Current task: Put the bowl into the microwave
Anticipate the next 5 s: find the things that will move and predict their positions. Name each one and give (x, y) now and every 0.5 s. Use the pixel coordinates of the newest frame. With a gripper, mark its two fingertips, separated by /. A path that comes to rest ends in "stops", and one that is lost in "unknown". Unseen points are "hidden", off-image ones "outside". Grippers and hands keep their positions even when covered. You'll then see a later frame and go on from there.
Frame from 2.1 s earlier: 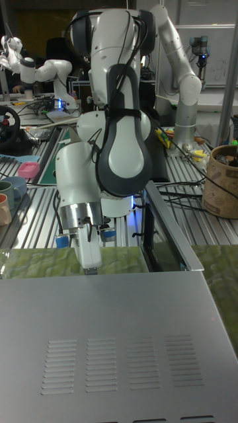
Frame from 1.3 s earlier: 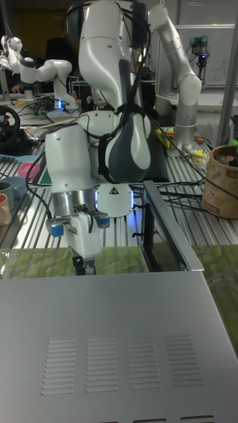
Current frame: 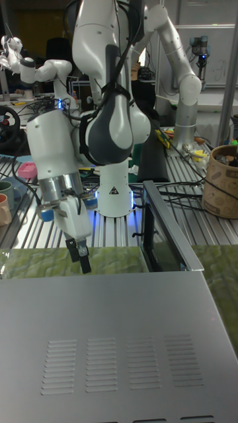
robot gripper: (76, 261)/(87, 272) (76, 255)/(93, 264) (77, 249)/(98, 256) (80, 247)/(100, 252) (85, 245)/(101, 249) (90, 243)/(102, 245) (95, 241)/(102, 242) (99, 243)/(102, 242) (94, 257)/(98, 258) (88, 278)/(91, 279) (85, 293)/(88, 295)

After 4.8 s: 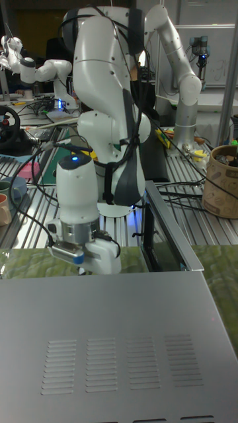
robot gripper: (84, 292)/(87, 294) (86, 293)/(90, 295) (89, 292)/(92, 293) (91, 289)/(95, 290) (92, 290)/(96, 291) (93, 291)/(96, 293) (93, 293)/(97, 294) (94, 296)/(98, 297) (96, 298)/(99, 299) (95, 302)/(98, 303) (94, 305)/(97, 306)

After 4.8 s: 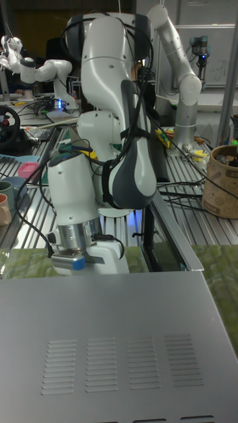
robot gripper: (94, 304)/(97, 305) (94, 307)/(97, 308) (93, 308)/(97, 309) (94, 304)/(98, 305) (96, 293)/(100, 294) (97, 284)/(101, 285) (95, 274)/(99, 275) (93, 264)/(97, 264) (92, 258)/(95, 258) stops

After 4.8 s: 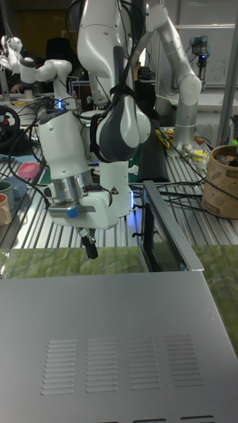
robot gripper: (91, 258)/(95, 258) (89, 260)/(93, 260) (87, 262)/(91, 263) (85, 264)/(89, 264) (82, 266)/(86, 267) (80, 269)/(84, 270) (79, 273)/(83, 273) (79, 276)/(83, 276) (79, 279)/(83, 280) (80, 285)/(85, 285) (82, 291)/(86, 291)

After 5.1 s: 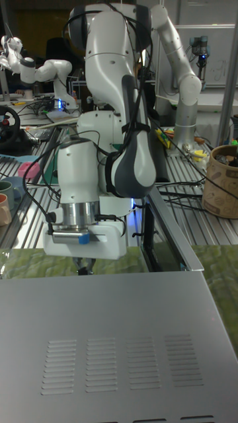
robot gripper: (82, 292)/(86, 292) (84, 296)/(88, 297) (86, 301)/(90, 301) (88, 305)/(92, 305) (88, 306)/(92, 306) (87, 307)/(91, 307) (85, 308)/(89, 309) (84, 309)/(88, 310) (83, 312)/(87, 312) (84, 313)/(88, 313) (85, 313)/(89, 313)

